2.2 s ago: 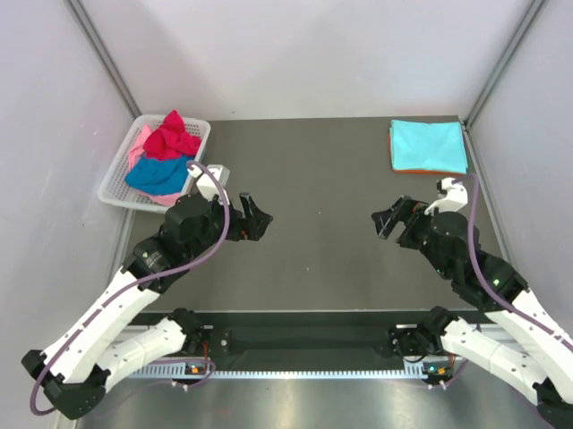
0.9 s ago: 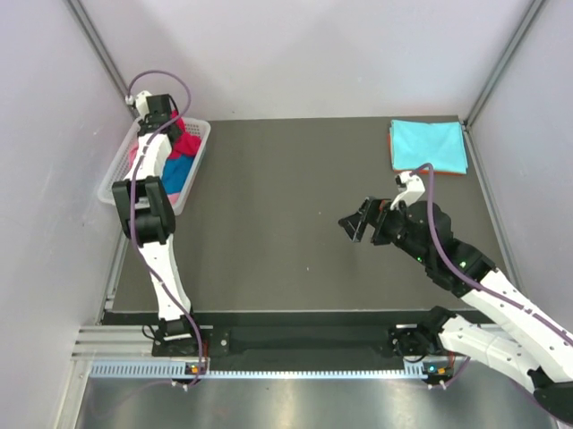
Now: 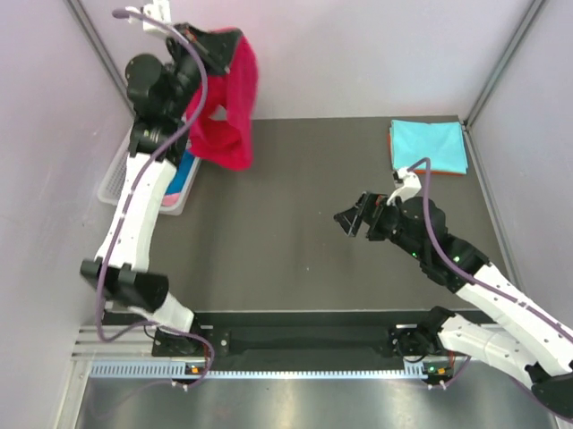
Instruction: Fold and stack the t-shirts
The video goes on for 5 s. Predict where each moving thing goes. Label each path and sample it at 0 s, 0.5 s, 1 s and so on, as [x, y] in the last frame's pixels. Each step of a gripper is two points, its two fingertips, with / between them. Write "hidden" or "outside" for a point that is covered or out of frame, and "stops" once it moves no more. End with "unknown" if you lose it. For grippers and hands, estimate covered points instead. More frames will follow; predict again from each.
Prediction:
red t-shirt: [224, 107] [255, 155] [282, 198] [283, 210] [283, 212] [283, 212] [289, 213] [299, 215] stops
robot's left gripper: [236, 30]/[236, 30] [284, 222]/[284, 222] [300, 268]/[302, 268] [270, 228]/[286, 224] [236, 242]/[250, 233] [243, 227]/[244, 226] [243, 196]/[243, 196] [247, 165]/[257, 161] [259, 236]/[271, 233] [282, 243]/[282, 243] [268, 244]/[268, 244]
robot's right gripper: [336, 214]/[363, 215] [347, 228]/[374, 232] [336, 211]/[360, 214] [302, 195]/[321, 192] [305, 201]/[322, 198] [299, 207]/[317, 204] [331, 215]/[331, 215] [348, 241]/[351, 243] [336, 219]/[345, 221] [307, 177]/[317, 176] [284, 174]/[293, 173]

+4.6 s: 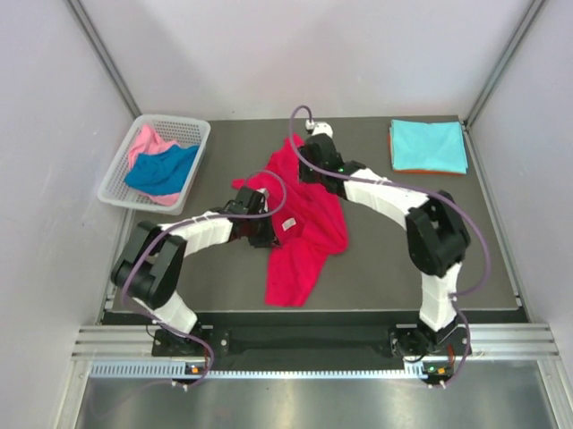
red t-shirt: [298, 217] [296, 220] [292, 219] [289, 161] [295, 196] [304, 219] [308, 223] stops
robot's left gripper: [280, 245]/[280, 245] [266, 248]/[266, 248] [259, 249]/[259, 249] [224, 130]/[224, 130] [226, 235]/[226, 235] [234, 268]/[239, 266] [234, 237]/[242, 234] [245, 234]/[258, 232] [244, 242]/[250, 241] [241, 233]/[241, 233] [226, 226]/[226, 226]
robot's right gripper: [300, 172]/[310, 172] [281, 174]/[290, 173] [285, 161]/[285, 161] [327, 91]/[327, 91] [361, 196]/[361, 196] [385, 250]/[390, 252] [384, 238]/[394, 242] [377, 237]/[387, 241] [374, 237]/[384, 240] [373, 240]/[384, 244] [381, 205]/[390, 211]

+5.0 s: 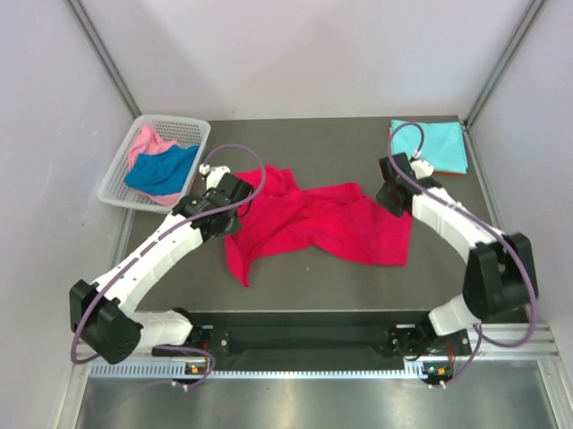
red t-shirt: [309, 222] [309, 222] [309, 222] [311, 222] [336, 200] [334, 231] [325, 260] stops
robot's left gripper: [226, 227]/[226, 227] [230, 235]/[230, 235] [232, 236]/[232, 236] [232, 235]/[232, 235] [210, 164]/[210, 164] [173, 179]/[173, 179] [231, 255]/[231, 255] [234, 245]/[234, 245] stops
robot's right gripper: [383, 202]/[391, 208] [402, 203]/[409, 213] [407, 202]/[412, 213] [412, 212]/[412, 212] [464, 171]/[464, 171] [477, 189]/[477, 189] [443, 213]/[452, 219] [396, 220]/[407, 227] [386, 235]/[394, 241] [391, 240]/[397, 245] [394, 243]/[398, 248]

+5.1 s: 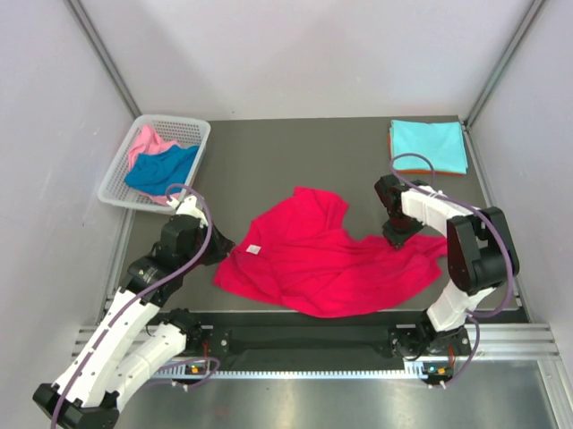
red t-shirt: [326, 261] [327, 261] [327, 261] [331, 235] [323, 168] [330, 236] [323, 239] [312, 148] [316, 142] [312, 210] [312, 211]
robot's left gripper: [233, 243]/[233, 243] [233, 244]/[233, 244] [233, 244]/[233, 244] [228, 185]/[228, 185] [184, 106]/[184, 106] [129, 167]/[129, 167] [190, 107]/[190, 107] [172, 47]/[172, 47] [214, 175]/[214, 175] [208, 228]/[208, 228] [213, 241]/[213, 241]
robot's right gripper: [396, 246]/[398, 248] [405, 242]/[406, 243] [406, 241]/[406, 241] [417, 165]/[417, 165] [496, 114]/[496, 114] [534, 204]/[534, 204] [449, 113]/[449, 113] [494, 42]/[494, 42] [451, 180]/[451, 180] [426, 253]/[426, 253] [429, 255]/[429, 255]

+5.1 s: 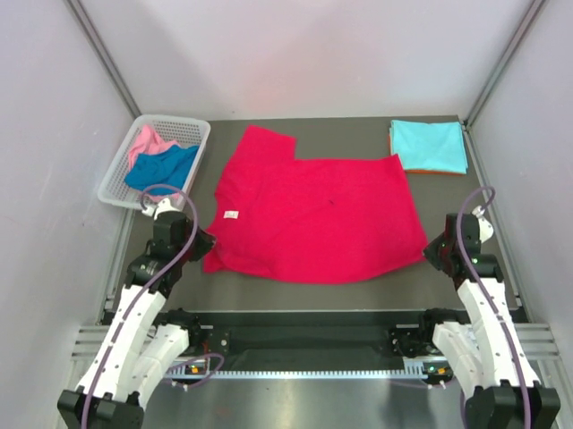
red t-shirt: [312, 211] [311, 207] [311, 203] [311, 199] stops
robot's left gripper: [214, 239]/[214, 239] [222, 203]/[222, 203] [217, 186]/[217, 186] [213, 181]/[213, 181] [213, 175]/[213, 175] [213, 173]/[213, 173] [218, 172]/[218, 172] [218, 168]/[218, 168] [214, 173]/[214, 173] [212, 169]/[212, 169] [207, 166]/[217, 161]
robot's right gripper: [428, 253]/[428, 253] [426, 237]/[426, 237] [427, 228]/[427, 228] [426, 222]/[426, 222] [427, 223]/[427, 223] [424, 214]/[424, 214] [422, 215]/[422, 215] [422, 216]/[422, 216] [423, 211]/[423, 211] [424, 206]/[424, 206] [421, 200]/[427, 205]

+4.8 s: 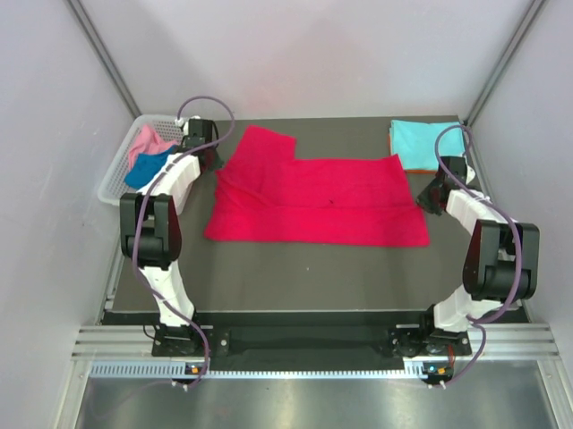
robot's left gripper: [212, 168]/[214, 167] [236, 178]/[246, 175] [228, 221]/[237, 217] [206, 232]/[216, 224] [207, 239]/[213, 235] [203, 230]/[209, 226] [211, 225]/[211, 224] [210, 233]/[210, 233] [201, 215]/[210, 208] [206, 245]/[215, 239] [204, 241]/[211, 235]
robot's right gripper: [421, 204]/[422, 205] [427, 212]/[435, 221] [420, 245]/[427, 254] [421, 243]/[426, 249] [425, 246]/[425, 246] stops

